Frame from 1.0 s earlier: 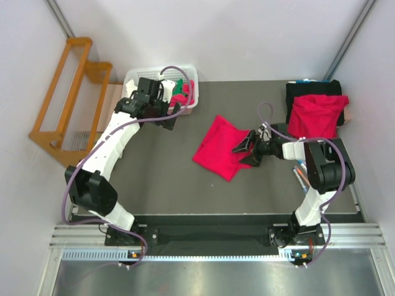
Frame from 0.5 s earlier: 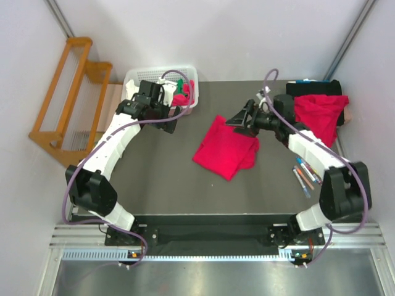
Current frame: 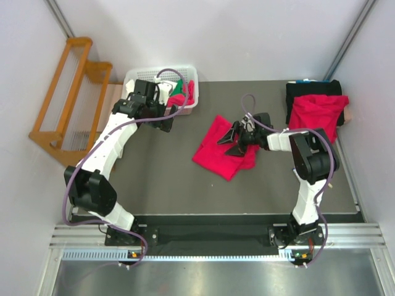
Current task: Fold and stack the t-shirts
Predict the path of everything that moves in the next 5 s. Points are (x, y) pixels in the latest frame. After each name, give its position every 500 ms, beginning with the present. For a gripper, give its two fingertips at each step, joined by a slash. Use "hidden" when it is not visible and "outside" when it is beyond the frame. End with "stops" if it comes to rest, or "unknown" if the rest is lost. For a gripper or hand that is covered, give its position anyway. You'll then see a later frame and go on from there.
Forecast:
folded red t-shirt: (225, 148) (225, 148) (225, 148) (225, 148) (225, 148) (213, 149) (222, 123) (305, 91) (310, 99) (312, 104) (314, 105)
robot's right gripper: (217, 143)/(224, 153) (245, 129)/(252, 138) (255, 140)/(264, 151) (254, 138)/(260, 150) (245, 136)/(250, 147) (228, 148)/(229, 149) (230, 120)/(231, 121) (312, 74)/(312, 76) (319, 90)/(319, 91) (329, 101)/(334, 114) (338, 87)/(347, 108)

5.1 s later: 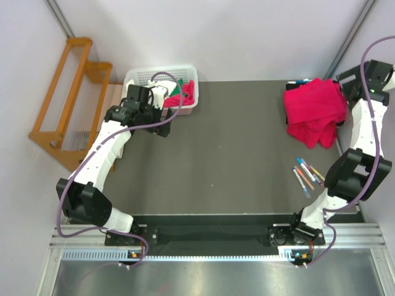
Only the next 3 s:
robot's left gripper: (149, 124)/(169, 131) (148, 125)/(168, 132) (147, 125)/(166, 132) (147, 125)/(166, 132) (145, 127)/(165, 134) (138, 124)/(159, 130) (136, 134)/(158, 140)
robot's right gripper: (338, 79)/(348, 100) (309, 76)/(313, 94) (306, 84)/(309, 101) (306, 70)/(306, 86) (306, 73)/(306, 88) (296, 68)/(296, 83) (247, 108)/(261, 102)

